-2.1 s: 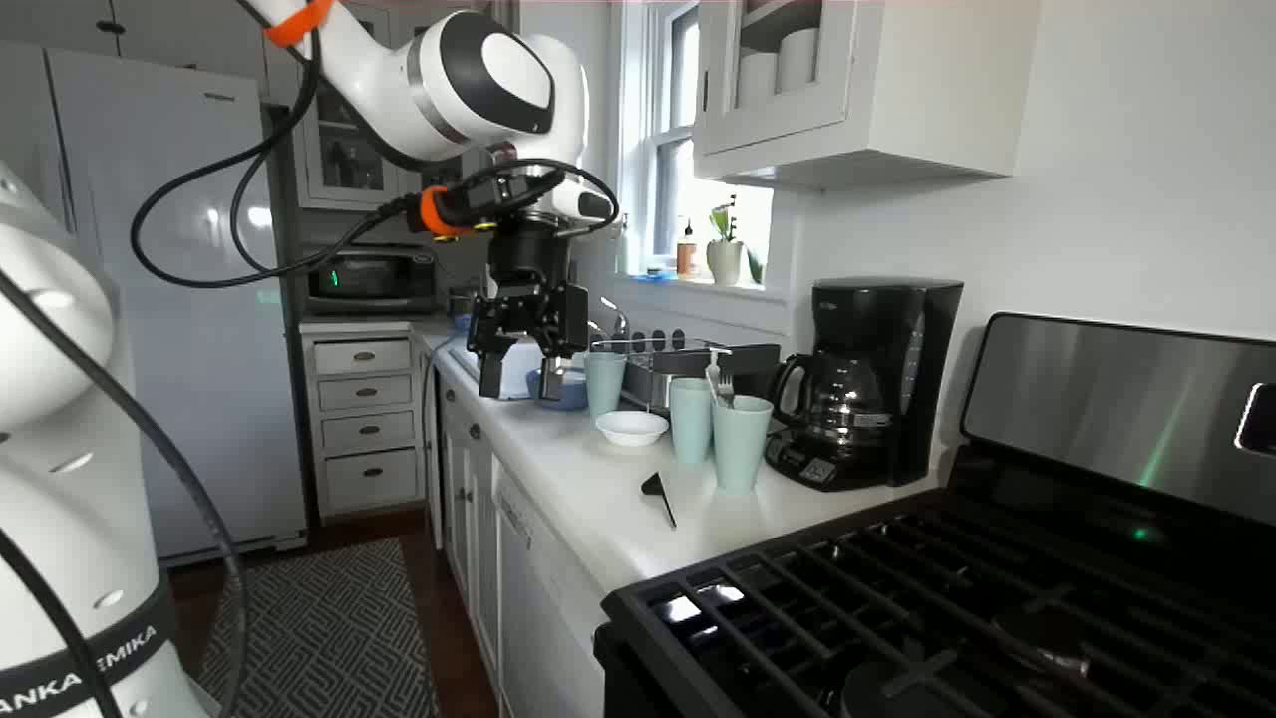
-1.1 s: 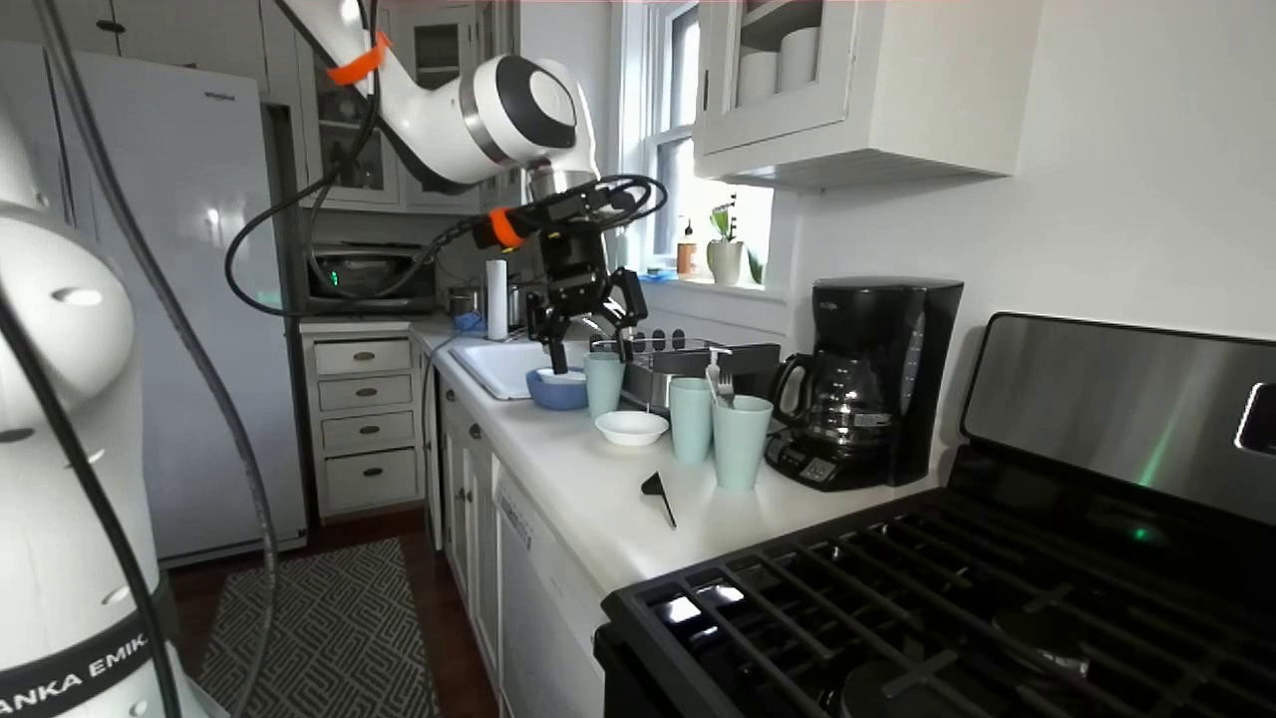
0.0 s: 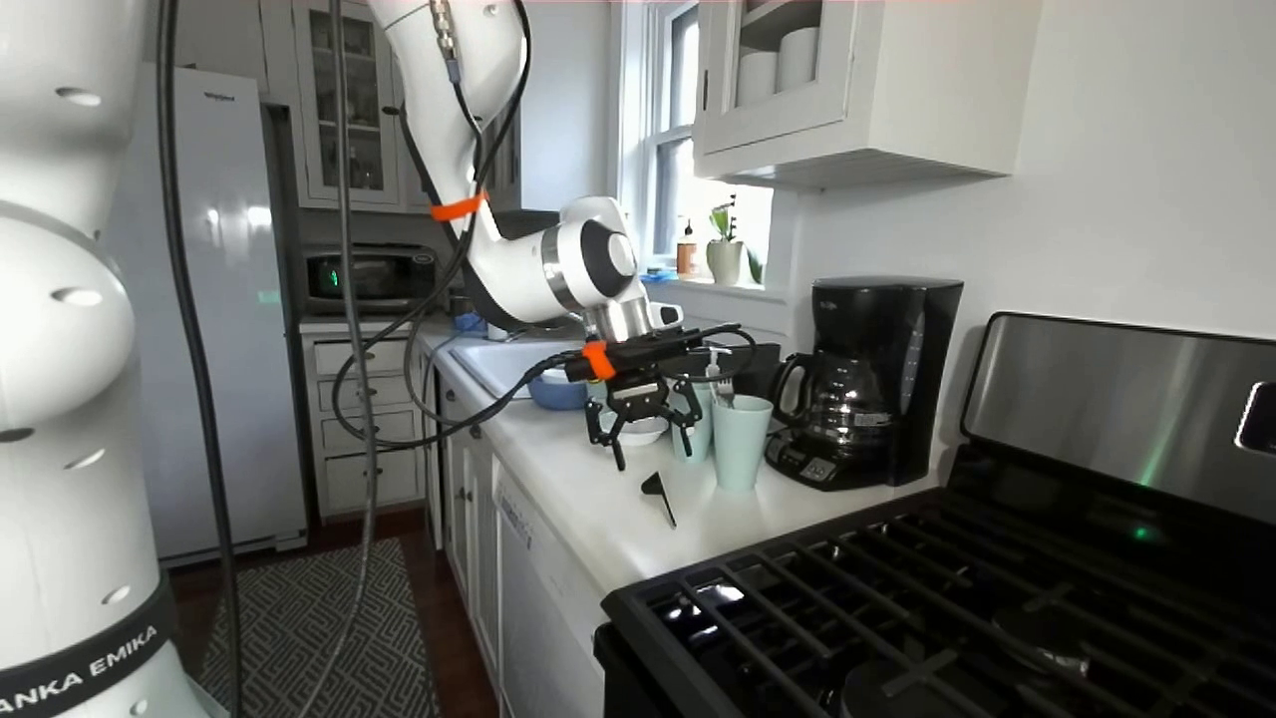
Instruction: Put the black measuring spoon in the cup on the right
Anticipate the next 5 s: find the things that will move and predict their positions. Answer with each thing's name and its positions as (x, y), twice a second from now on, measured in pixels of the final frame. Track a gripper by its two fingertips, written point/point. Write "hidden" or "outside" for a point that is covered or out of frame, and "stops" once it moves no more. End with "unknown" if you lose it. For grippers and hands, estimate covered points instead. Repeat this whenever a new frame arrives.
black measuring spoon: (658, 495) (658, 495) (658, 495) (658, 495) (660, 494) (666, 492) (665, 470) (654, 437) hidden hidden hidden
gripper: (686, 453)/(626, 467) (685, 456)/(624, 470) (687, 466)/(628, 481) (677, 488)/(645, 495) (684, 487)/(652, 495) (678, 490)/(666, 493) (665, 479)/(662, 479) (653, 407)/(650, 408) (665, 370)/(662, 371) (674, 351)/(671, 351) (671, 336)/(668, 336)

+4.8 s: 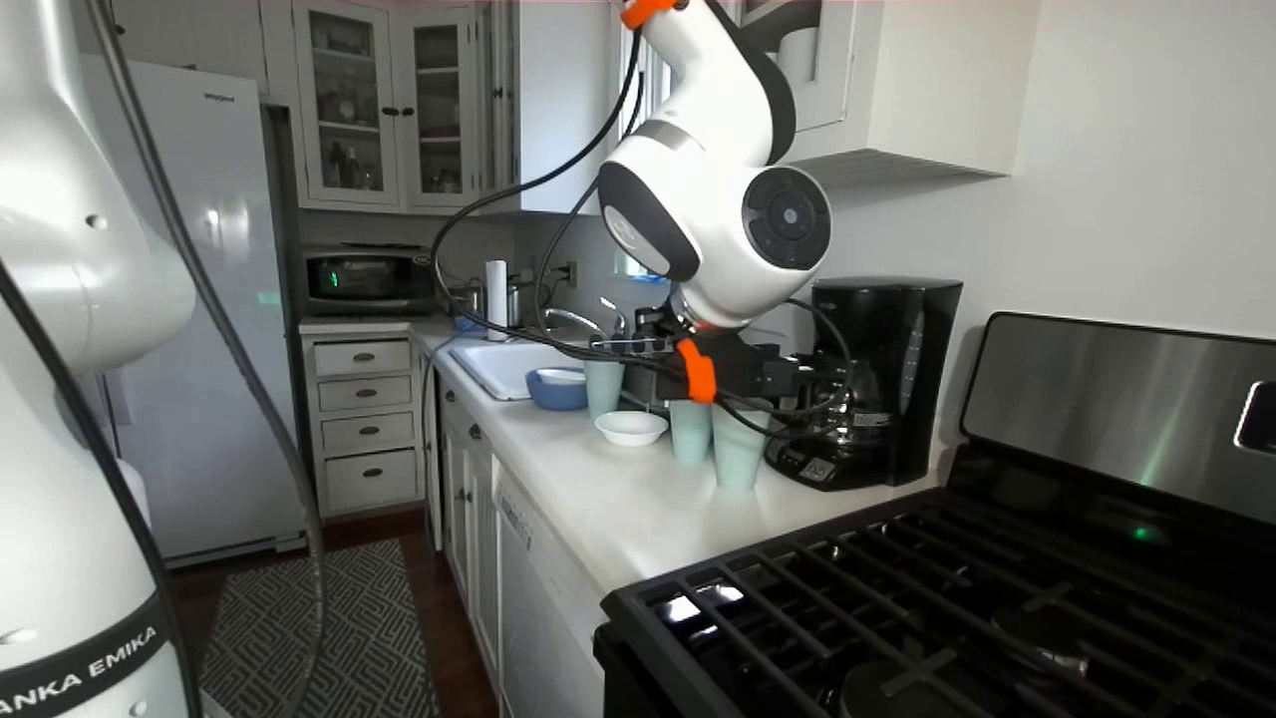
gripper: (673, 343)/(669, 343) (682, 328)/(678, 328) (715, 332)/(712, 331) (746, 343)/(743, 342) (758, 368)/(755, 367) (755, 398)/(751, 397) (755, 408)/(751, 407) (767, 413)/(743, 405) (745, 393)/(729, 389) (746, 391)/(719, 386) (739, 353)/(676, 357)

